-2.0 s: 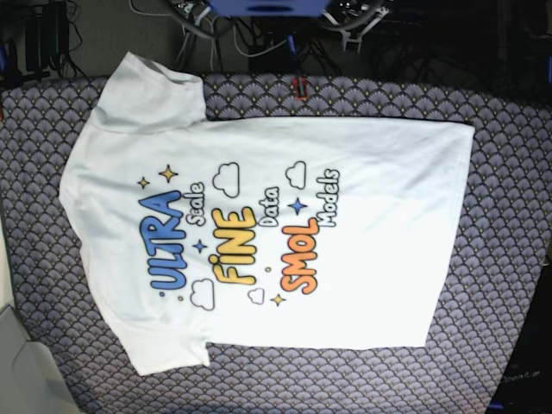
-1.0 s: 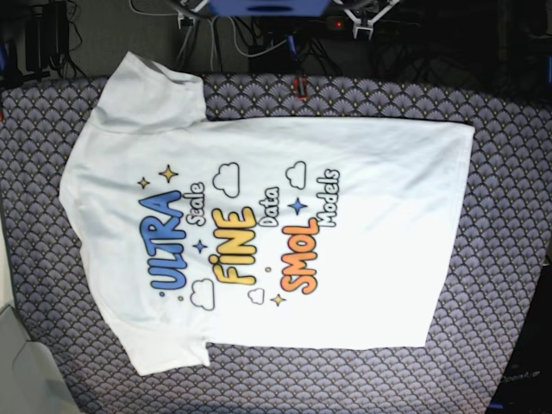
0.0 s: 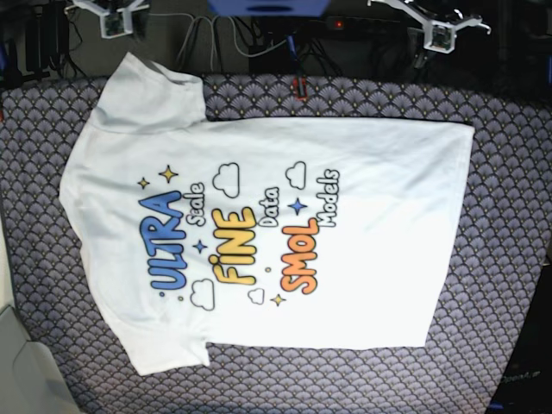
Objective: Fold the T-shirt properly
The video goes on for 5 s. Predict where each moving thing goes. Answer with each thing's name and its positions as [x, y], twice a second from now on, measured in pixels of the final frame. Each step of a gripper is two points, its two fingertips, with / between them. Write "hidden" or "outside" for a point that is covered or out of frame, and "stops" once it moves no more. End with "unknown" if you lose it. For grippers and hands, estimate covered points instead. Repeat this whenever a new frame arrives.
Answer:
white printed T-shirt: [257, 226] [257, 226] [257, 226] [257, 226] [257, 226] [256, 227] [257, 227] [257, 227] [258, 225] [258, 233] [257, 254]
robot's left gripper: [409, 62]/[409, 62] [436, 126]/[404, 122] [428, 132]/[397, 129] [466, 129]/[438, 132] [471, 133]/[443, 137] [485, 123]/[460, 130] [479, 135]/[454, 142] [463, 140]/[461, 141] [465, 140]/[464, 141] [471, 163]/[470, 164] [469, 209]/[467, 209]
robot's right gripper: [144, 36]/[142, 36] [129, 94]/[107, 96] [129, 103]/[103, 105] [115, 101]/[90, 101] [133, 98]/[111, 99] [123, 103]/[121, 103] [123, 103]/[121, 103] [123, 104]/[121, 104] [121, 107]/[119, 107] [91, 151]/[89, 151] [81, 197]/[79, 198]

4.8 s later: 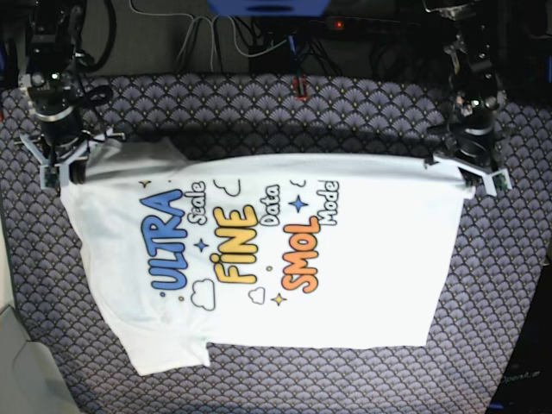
white printed T-shirt: [257, 248] [257, 263] [257, 270] [256, 270] [256, 270] [256, 270] [256, 270] [256, 270] [256, 270] [257, 264] [260, 243]
robot's left gripper: [468, 183]/[467, 183] [469, 235]/[468, 236] [450, 254]/[449, 254] [453, 268]/[452, 269] [465, 266]/[442, 270] [473, 239]/[439, 245] [475, 220]/[443, 230] [467, 214]/[436, 224] [460, 216]/[440, 222] [453, 220]/[451, 221] [462, 200]/[460, 200]
robot's right gripper: [83, 179]/[81, 179] [80, 220]/[78, 220] [93, 253]/[91, 253] [102, 256]/[100, 256] [108, 254]/[94, 256] [92, 245]/[67, 248] [88, 202]/[64, 205] [89, 197]/[65, 199] [86, 189]/[75, 190] [78, 179]/[76, 179] [73, 163]/[71, 164]

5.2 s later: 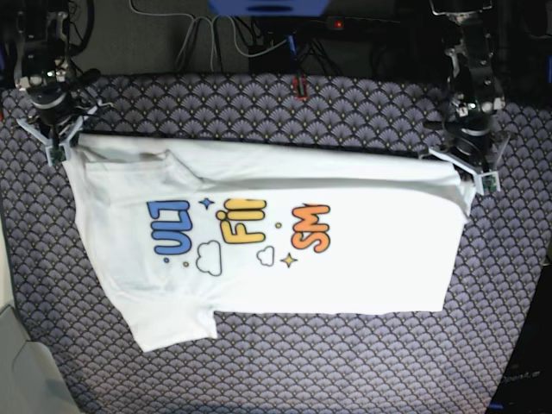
white printed T-shirt: [261, 231] [262, 210] [263, 190] stops
robot's left gripper: [464, 181]/[462, 181] [474, 137]/[472, 137] [473, 129]/[472, 129] [496, 120]/[466, 127] [529, 142]/[499, 152] [547, 163]/[518, 175] [550, 198]/[522, 213] [492, 262]/[462, 274] [491, 267]/[462, 276] [491, 266]/[462, 276] [488, 262]/[458, 271]
robot's right gripper: [75, 145]/[72, 145] [78, 109]/[76, 110] [72, 103]/[70, 104] [68, 103]/[44, 109] [56, 118]/[32, 123] [64, 92]/[40, 97] [59, 120]/[33, 126] [92, 250]/[68, 258] [116, 260]/[95, 267] [120, 266]/[99, 271] [128, 256]/[114, 259]

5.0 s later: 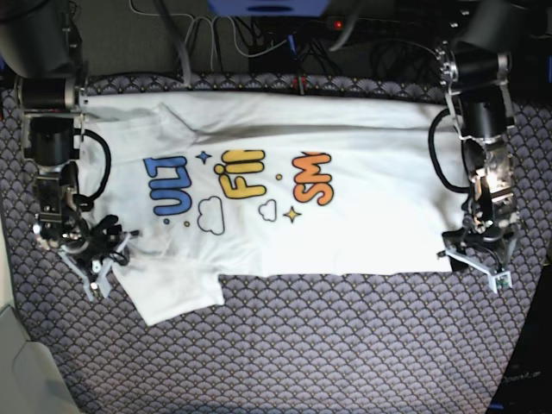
white printed T-shirt: [260, 190] [260, 190] [260, 188] [261, 182] [262, 177] [263, 166] [264, 149] [265, 143] stops
robot's left gripper: [488, 262]/[458, 271] [469, 265]/[441, 275] [453, 265]/[424, 272] [439, 266]/[437, 266] [444, 268]/[443, 268] [470, 233]/[469, 233] [469, 187]/[467, 187] [486, 173]/[484, 174] [486, 159]/[472, 164] [491, 162]/[467, 169] [491, 163]/[468, 170]
robot's right gripper: [128, 256]/[114, 259] [124, 257]/[121, 258] [124, 258]/[121, 258] [123, 258]/[121, 259] [112, 257]/[109, 258] [96, 218]/[94, 219] [104, 170]/[101, 172] [93, 157]/[90, 159] [94, 144]/[91, 145] [108, 126]/[89, 140] [69, 170]/[49, 182]

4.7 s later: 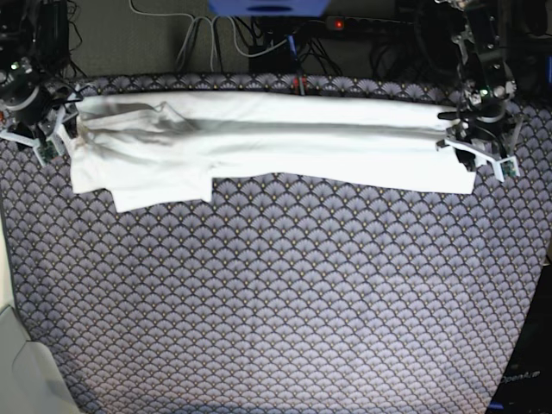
robot's left gripper: [491, 162]/[468, 170] [491, 162]/[467, 169] [491, 162]/[467, 169] [492, 162]/[468, 169] [493, 167]/[469, 174] [492, 164]/[468, 172] [489, 159]/[465, 167] [492, 158]/[468, 164] [487, 157]/[463, 164] [474, 157]/[450, 163] [474, 153]/[451, 159]
robot's right gripper: [76, 134]/[57, 146] [107, 192]/[87, 206] [128, 211]/[111, 224] [131, 201]/[114, 213] [129, 205]/[127, 206] [126, 200]/[124, 202] [91, 185]/[89, 187] [103, 142]/[101, 144] [103, 135]/[101, 136] stops

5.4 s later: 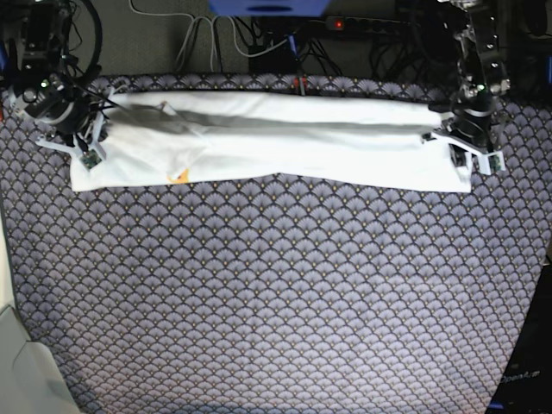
white printed T-shirt: [269, 140] [269, 140] [270, 139] [271, 138] [271, 138] [256, 139] [236, 139] [219, 140] stops
robot's left gripper: [459, 157]/[456, 158] [460, 157]/[456, 158] [460, 157]/[456, 158] [486, 147]/[464, 156] [470, 153]/[467, 155] [453, 181]/[449, 182] [302, 169]/[298, 168] [267, 172]/[262, 171] [257, 166]/[232, 160] [307, 176]/[281, 172] [369, 158]/[339, 158]
robot's right gripper: [104, 135]/[102, 136] [104, 135]/[102, 136] [104, 135]/[102, 136] [104, 135]/[102, 136] [104, 135]/[102, 136] [104, 135]/[102, 137] [103, 139]/[101, 140] [103, 139]/[101, 140] [103, 138]/[101, 139] [102, 137]/[98, 140] [97, 144]/[77, 158]

